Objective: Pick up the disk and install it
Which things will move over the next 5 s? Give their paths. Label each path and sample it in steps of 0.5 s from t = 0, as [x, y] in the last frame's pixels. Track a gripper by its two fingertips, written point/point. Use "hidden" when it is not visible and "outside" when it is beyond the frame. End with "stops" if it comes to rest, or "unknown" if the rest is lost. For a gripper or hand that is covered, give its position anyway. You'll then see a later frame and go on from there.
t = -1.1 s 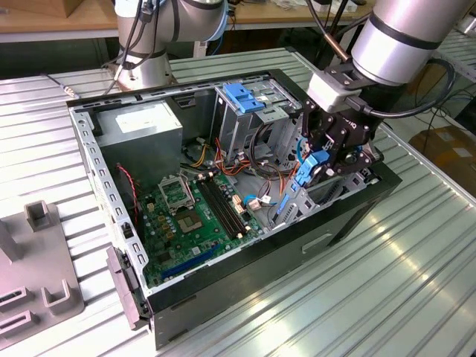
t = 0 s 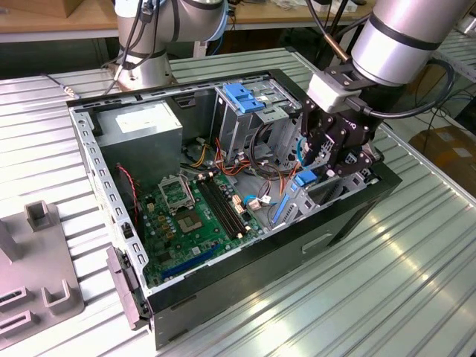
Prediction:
gripper: [309, 161]/[324, 178] [313, 167]/[319, 173] [316, 170]/[316, 170] [316, 170]/[316, 170] [316, 170]/[316, 170] [317, 170]/[317, 170] [320, 168]/[320, 168] [324, 167]/[324, 167] [330, 164]/[330, 164] [333, 161]/[333, 161] [335, 158]/[335, 158]

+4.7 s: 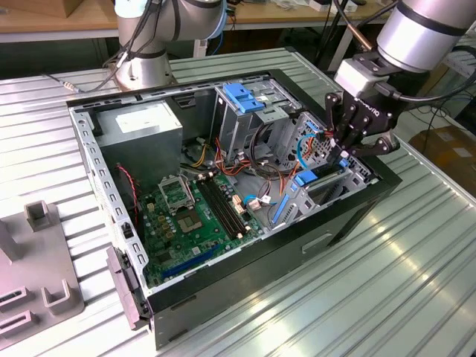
gripper: [335, 159]/[335, 159] [335, 158]/[335, 158] [336, 158]/[336, 158] [337, 158]/[337, 158] [342, 155]/[342, 155] [346, 153]/[346, 153] [347, 150]/[347, 150] [351, 143]/[351, 143] [352, 141]/[352, 141] [350, 138]/[357, 143] [351, 138]/[358, 143]

